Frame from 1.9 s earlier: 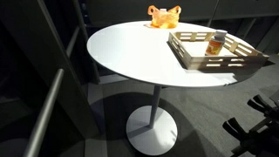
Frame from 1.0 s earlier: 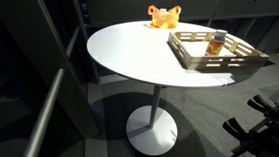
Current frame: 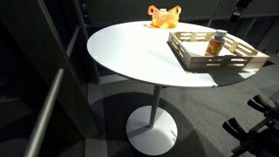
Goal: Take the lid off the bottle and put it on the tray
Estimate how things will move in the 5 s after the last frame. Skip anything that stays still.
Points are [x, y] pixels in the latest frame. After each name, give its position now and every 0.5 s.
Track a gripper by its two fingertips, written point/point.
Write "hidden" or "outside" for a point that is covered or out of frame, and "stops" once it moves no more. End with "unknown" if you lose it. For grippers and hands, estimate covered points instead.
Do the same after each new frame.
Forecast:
white bottle lid: [221, 33] [221, 33] [221, 33] [221, 33] [221, 33] [221, 33] [221, 32] [224, 31] [227, 31] stops
white bottle with orange label: [215, 45] [215, 45] [215, 45] [215, 45] [215, 45] [215, 45] [215, 44] [218, 43] [222, 43] stops
gripper: [235, 18]/[231, 24] [228, 27]/[224, 32] [226, 29]/[222, 35] [225, 29]/[221, 34] [225, 30]/[221, 34] [224, 31]/[221, 35] [223, 32]/[221, 35] [223, 28]/[220, 30] [231, 28]/[226, 31] [233, 30]/[227, 33] [230, 32]/[224, 35]

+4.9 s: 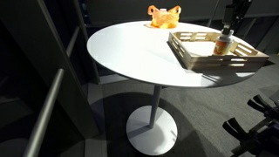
white bottle lid: [228, 32] [229, 32] [230, 33] [231, 33] [234, 33] [230, 29] [223, 27] [213, 34] [202, 42] [196, 49] [194, 53]
gripper: [231, 32]/[226, 35] [227, 32]/[223, 34] [231, 32]/[225, 35] [235, 33]/[228, 35] [241, 33]/[231, 36] [237, 28]/[228, 31] [228, 26]/[220, 28] [217, 33]/[211, 36] [204, 42]/[198, 45] [198, 48]/[193, 52] [201, 44]/[191, 51]

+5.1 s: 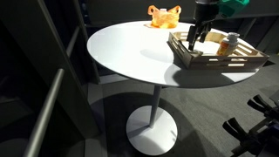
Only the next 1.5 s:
gripper: [201, 43]/[190, 50] [207, 36]/[197, 43] [227, 24]/[217, 30] [253, 2]/[243, 5]

